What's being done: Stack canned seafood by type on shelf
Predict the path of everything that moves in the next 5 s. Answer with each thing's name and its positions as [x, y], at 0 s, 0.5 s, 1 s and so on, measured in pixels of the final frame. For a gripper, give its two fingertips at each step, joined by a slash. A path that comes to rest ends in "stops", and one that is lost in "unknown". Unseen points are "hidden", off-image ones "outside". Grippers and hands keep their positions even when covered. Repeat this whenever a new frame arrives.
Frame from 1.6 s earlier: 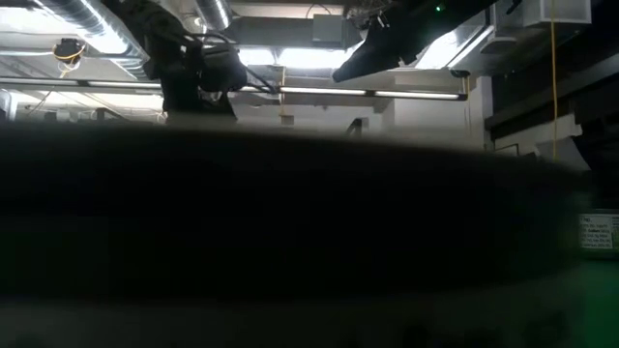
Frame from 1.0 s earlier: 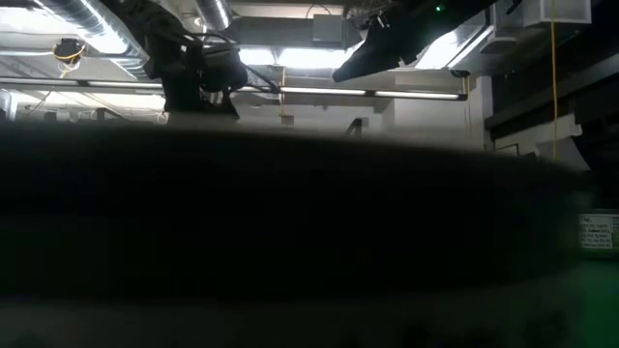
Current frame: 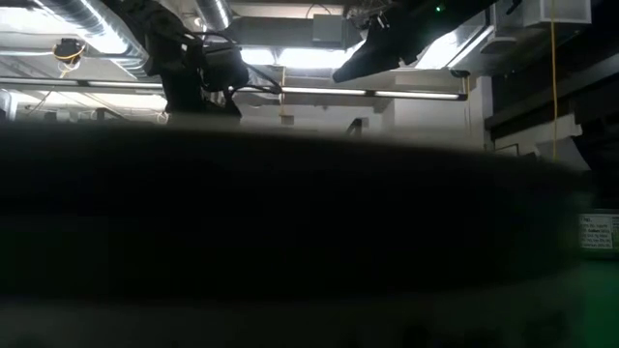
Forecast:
robot's left gripper: [206, 161]/[202, 178] [206, 161]/[203, 178] [221, 157]/[216, 175] [230, 153]/[229, 169] [171, 174]/[165, 156] [109, 159]/[85, 114] [78, 203]/[49, 163] [90, 225]/[72, 201] [105, 222]/[97, 207] [189, 214]/[192, 209] [239, 208]/[246, 206]
robot's right gripper: [335, 79]/[339, 79] [335, 79]/[339, 79] [335, 80]/[339, 79] [339, 85]/[341, 84] [342, 74]/[335, 80] [345, 70]/[335, 78] [345, 70]/[335, 78] [335, 93]/[320, 104] [309, 114]/[296, 122] stops

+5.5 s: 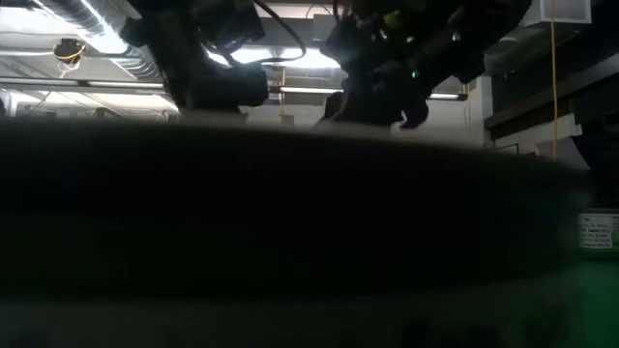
robot's left gripper: [240, 186]/[245, 184] [187, 198]/[189, 196] [194, 212]/[195, 213] [205, 220]/[205, 220] [202, 221]/[202, 221] [190, 225]/[190, 225] [216, 216]/[216, 216] [216, 213]/[216, 213] [211, 150]/[211, 150] [204, 110]/[207, 102] [204, 124]/[216, 94]
robot's right gripper: [306, 152]/[297, 151] [297, 197]/[294, 195] [295, 221]/[295, 221] [288, 212]/[288, 211] [278, 199]/[278, 198] [258, 159]/[258, 159] [256, 156]/[257, 156] [261, 167]/[261, 167] stops

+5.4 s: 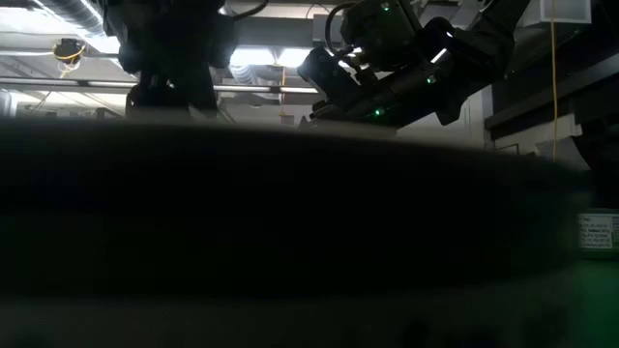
teal seafood can: hidden hidden hidden hidden hidden hidden [253, 101] [250, 118] [246, 129] stops
robot's left gripper: [197, 147]/[210, 116] [208, 176]/[224, 150] [218, 184]/[240, 162] [226, 186]/[249, 168] [215, 186]/[226, 176] [240, 128]/[251, 112] [242, 101]/[252, 88] [246, 118]/[255, 108] [247, 133]/[256, 123] stops
robot's right gripper: [262, 167]/[262, 167] [264, 170]/[264, 170] [266, 175]/[267, 175] [269, 180]/[269, 180] [269, 175]/[269, 175] [300, 118]/[301, 118] [319, 82]/[319, 82] [320, 84]/[320, 84] stops

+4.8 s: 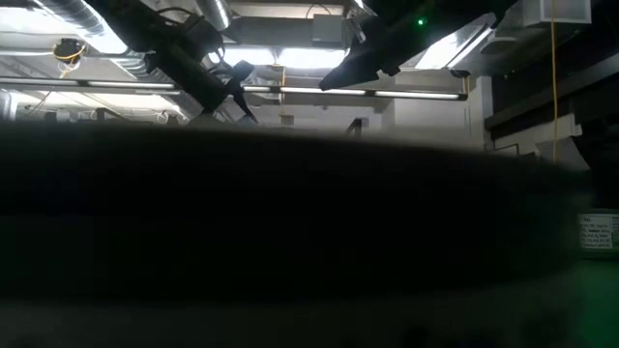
robot's left gripper: [245, 135]/[257, 123] [242, 137]/[255, 124] [235, 138]/[248, 127] [232, 136]/[245, 125] [269, 97]/[277, 85] [302, 70]/[305, 59] [313, 66]/[312, 53] [331, 110]/[327, 100] [336, 111]/[331, 101] [339, 106]/[335, 96] [339, 106]/[335, 96]
robot's right gripper: [321, 87]/[322, 87] [321, 87]/[322, 87] [321, 87]/[322, 87] [321, 87]/[322, 87] [321, 87]/[321, 87] [325, 95]/[330, 94] [431, 145]/[423, 153] [526, 172]/[496, 175] [540, 168]/[495, 171] [537, 213]/[493, 204] [525, 224]/[492, 215]

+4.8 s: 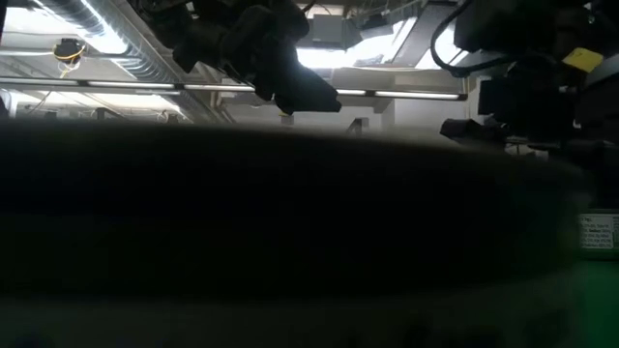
robot's left gripper: [339, 106]/[335, 96] [339, 106]/[335, 96] [339, 106]/[335, 95] [351, 78]/[343, 72] [376, 126]/[368, 140] [371, 143]/[365, 163] [369, 148]/[361, 170] [365, 150]/[358, 170] [359, 151]/[355, 167] [338, 158]/[335, 174] [322, 164]/[319, 178]
robot's right gripper: [533, 223]/[489, 213] [498, 216]/[493, 214] [475, 206]/[474, 206] [446, 188]/[446, 187] [412, 172]/[412, 172] [382, 151]/[382, 151] [379, 147]/[379, 147] [372, 136]/[372, 136] [372, 135]/[368, 137] [374, 131]/[367, 133] [389, 105]/[382, 109]

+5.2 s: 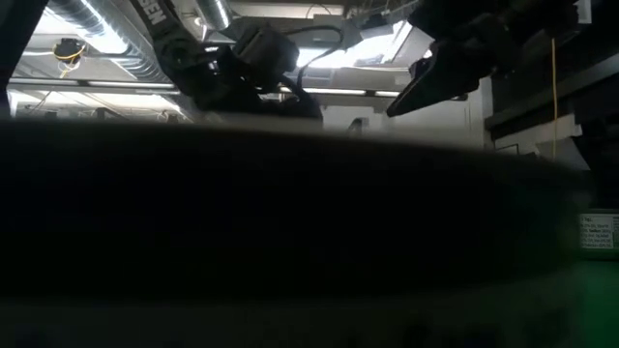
robot's left gripper: [315, 167]/[314, 180] [309, 168]/[311, 187] [309, 169]/[316, 189] [318, 171]/[327, 187] [327, 165]/[335, 182] [330, 160]/[339, 176] [337, 157]/[344, 174] [341, 154]/[349, 172] [359, 151]/[358, 173] [367, 147]/[359, 173] [368, 146]/[358, 175]
robot's right gripper: [395, 111]/[387, 114] [398, 115]/[390, 118] [422, 139]/[411, 141] [480, 180]/[464, 178] [518, 195]/[501, 190] [526, 218]/[507, 210] [517, 223]/[511, 219] [497, 221]/[497, 220] [442, 205]/[442, 205] [398, 172]/[398, 172] [376, 150]/[376, 150]

